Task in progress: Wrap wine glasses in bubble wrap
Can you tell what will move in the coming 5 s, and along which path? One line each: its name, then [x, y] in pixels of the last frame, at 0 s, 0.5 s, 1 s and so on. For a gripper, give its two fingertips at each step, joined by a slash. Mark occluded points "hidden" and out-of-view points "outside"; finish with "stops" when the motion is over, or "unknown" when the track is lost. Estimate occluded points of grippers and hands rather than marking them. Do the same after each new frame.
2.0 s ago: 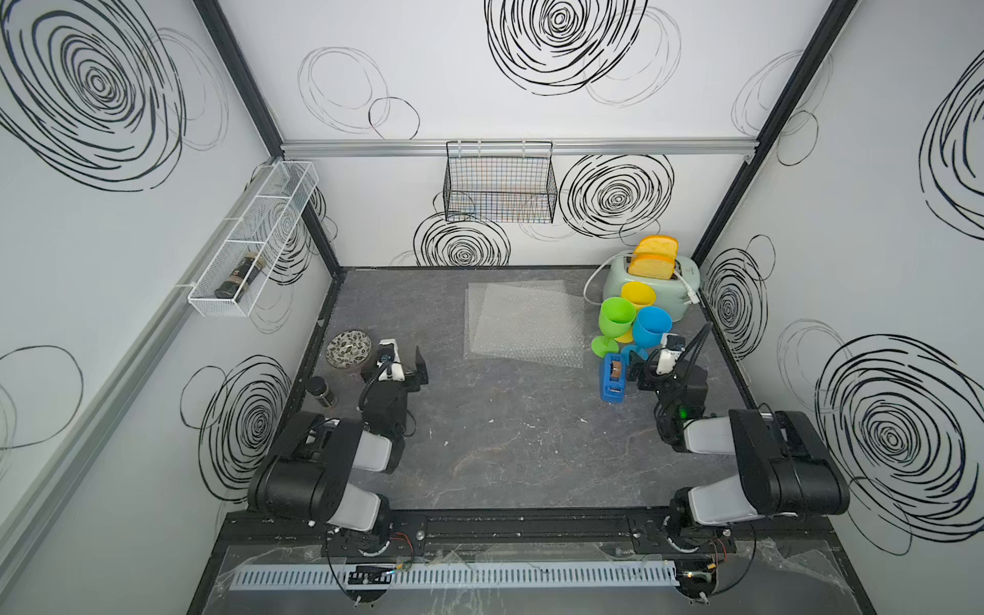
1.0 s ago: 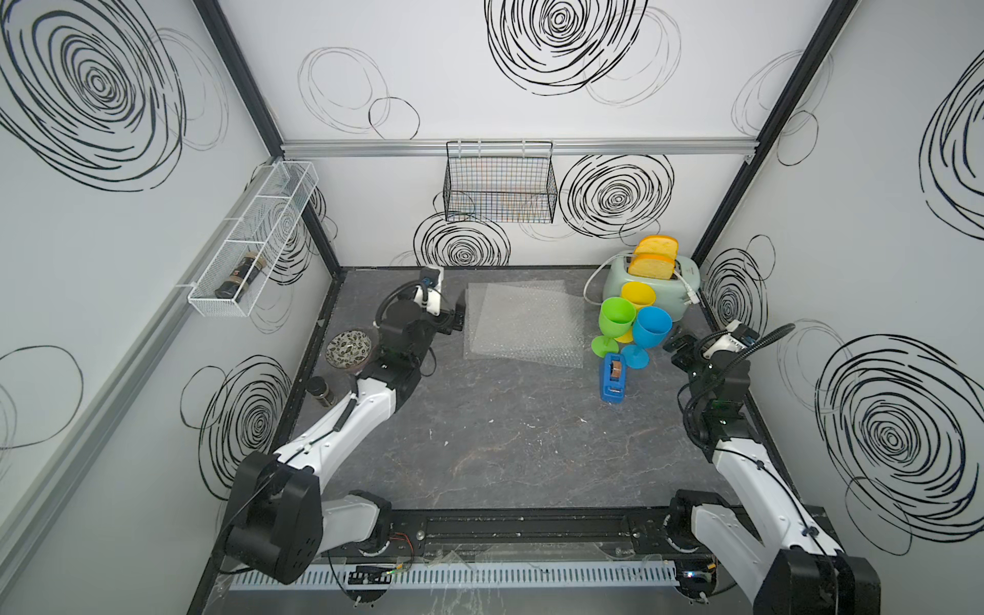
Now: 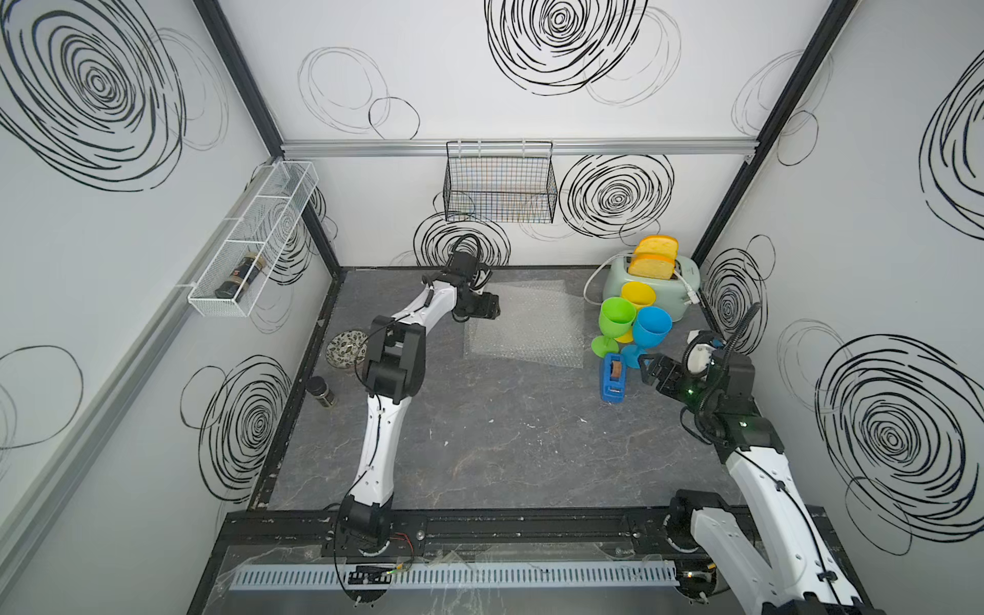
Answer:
clear bubble wrap sheet: [529, 324] [529, 324] [530, 325] [532, 327] [531, 347] [524, 400] [509, 414] [508, 407] stops
robot's left gripper: [480, 308]/[501, 310] [481, 316]/[495, 317] [481, 319]/[492, 319] [488, 312]/[488, 312] [485, 338]/[485, 338] [474, 397]/[474, 397] [461, 392]/[464, 393] [439, 375]/[467, 382] [437, 369]/[468, 380] stops
robot's right gripper: [640, 357]/[670, 371] [638, 359]/[668, 372] [638, 359]/[669, 371] [640, 357]/[669, 369] [637, 352]/[666, 360] [580, 363]/[594, 361] [558, 391]/[560, 390] [543, 378]/[544, 378] [547, 333]/[563, 330] [585, 305]/[606, 302] [595, 306]/[596, 306]

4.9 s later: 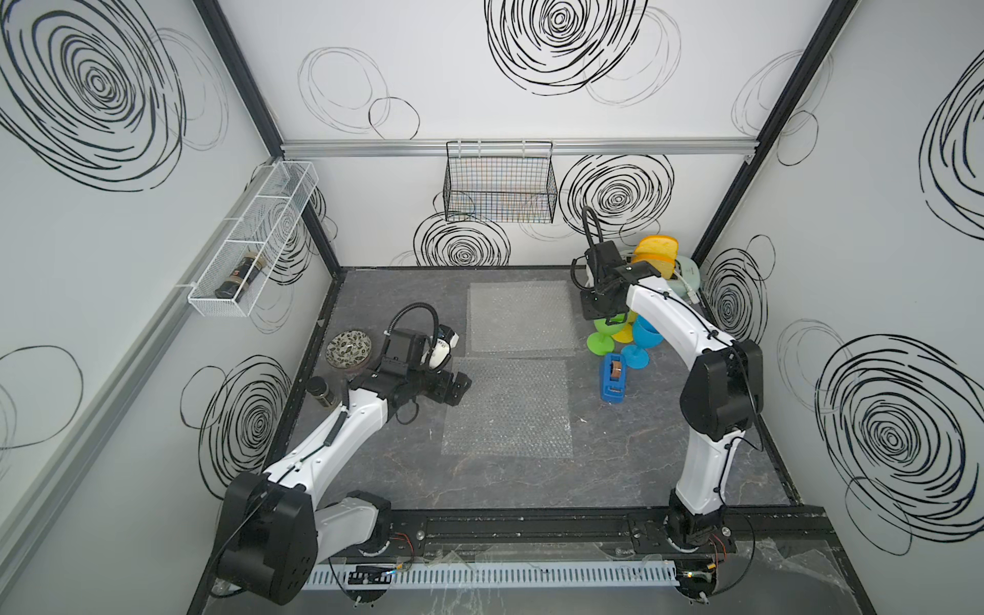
green plastic wine glass: [607, 323] [577, 345] [546, 366] [531, 376] [526, 379] [522, 392] [518, 404] stops
robot's left gripper: [441, 369]/[471, 383] [485, 349]/[509, 378] [509, 360]/[526, 387] [519, 384]/[523, 390] [522, 402]/[524, 403] [524, 418]/[526, 418] [523, 428]/[527, 426] [517, 422]/[533, 417] [503, 403]/[521, 396] stops
robot's right gripper: [594, 311]/[599, 310] [567, 307]/[568, 307] [537, 352]/[538, 351] [529, 354]/[529, 354] [544, 335]/[561, 334] [569, 386]/[588, 390] [560, 393]/[578, 399] [559, 407]/[577, 413] [553, 414]/[570, 420] [548, 409]/[559, 414] [549, 409]/[552, 410]

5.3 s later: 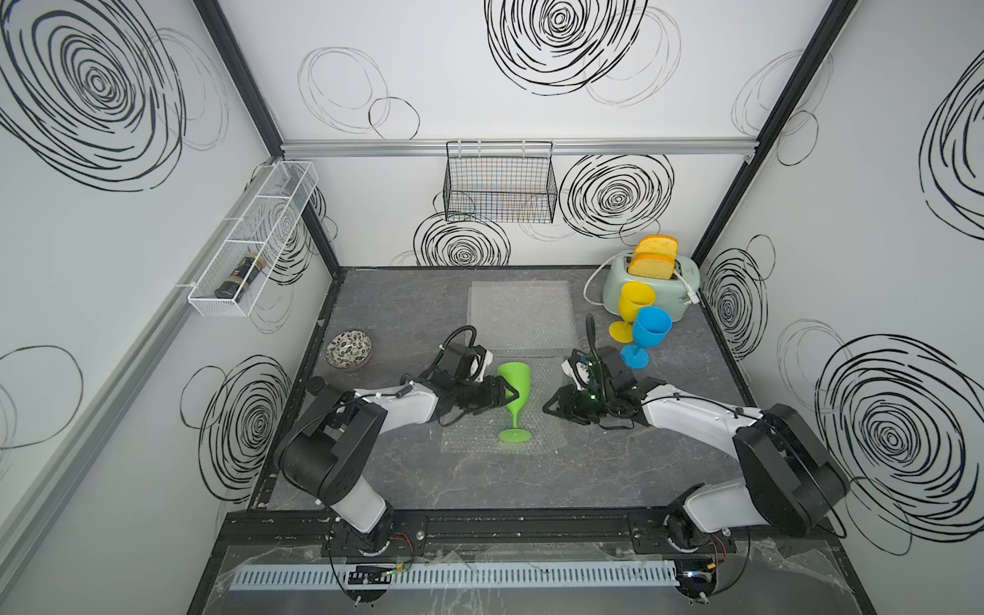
robot's right gripper: [544, 409]/[554, 412] [566, 430]/[585, 439] [542, 413]/[554, 422] [551, 403]/[557, 407] [550, 405]/[551, 405] [530, 396]/[531, 396] [514, 399]/[514, 399] [510, 401]/[514, 401] [523, 375]/[542, 382] [515, 372]/[538, 385] [513, 370]/[534, 381]

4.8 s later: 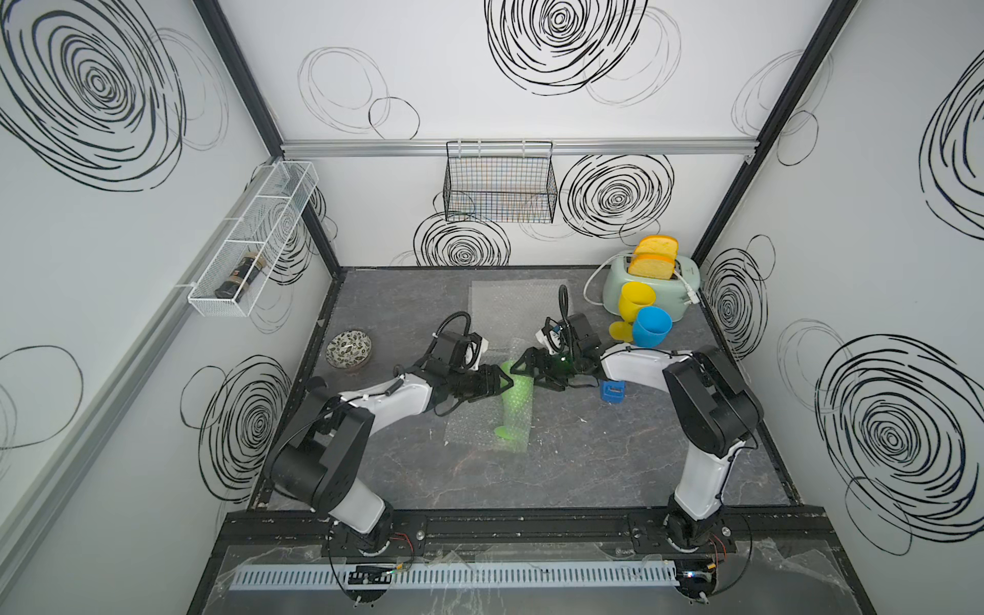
clear bubble wrap sheet: [492, 400] [492, 400] [492, 400] [491, 400] [490, 400] [490, 400] [492, 398] [496, 398] [505, 398] [512, 400] [513, 400]
robot's left gripper: [498, 388]/[513, 384] [502, 412]/[506, 412] [503, 420]/[503, 420] [475, 400]/[490, 398] [447, 395]/[466, 389] [461, 396]/[472, 389] [468, 395]/[478, 385] [470, 384]/[470, 384] [492, 381]/[492, 381] [507, 385]/[508, 384] [510, 385]/[514, 381]

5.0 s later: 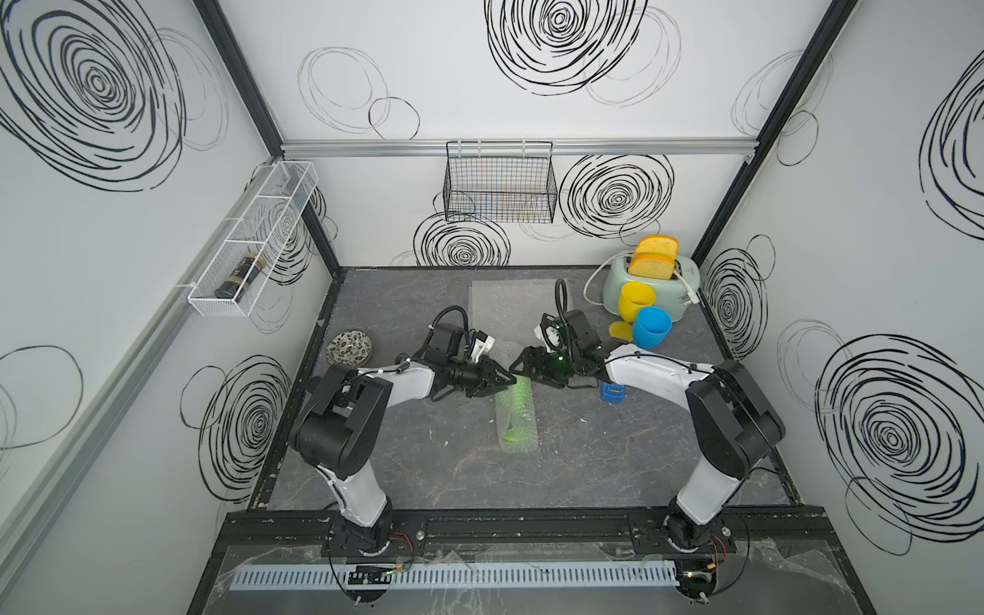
robot's right gripper: [510, 371]/[531, 379] [507, 362]/[522, 366] [517, 370]/[519, 370] [512, 368]/[521, 370] [512, 373]/[516, 373] [518, 377]/[519, 377] [520, 381]/[520, 382] [512, 376]/[514, 377] stops

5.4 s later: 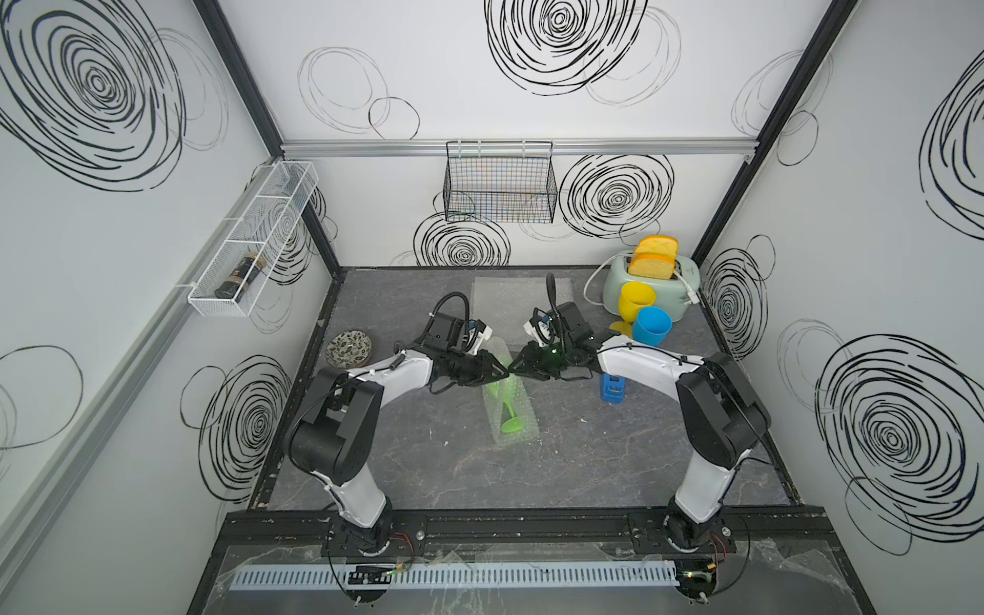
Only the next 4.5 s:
robot's right gripper: [509, 370]/[515, 373] [513, 376]/[524, 380] [496, 393]/[516, 395] [512, 396]/[520, 397] [515, 392]/[516, 392] [516, 393]/[526, 394] [514, 377]/[523, 378] [511, 378]/[521, 380] [515, 373]/[528, 376] [510, 388]/[521, 390]

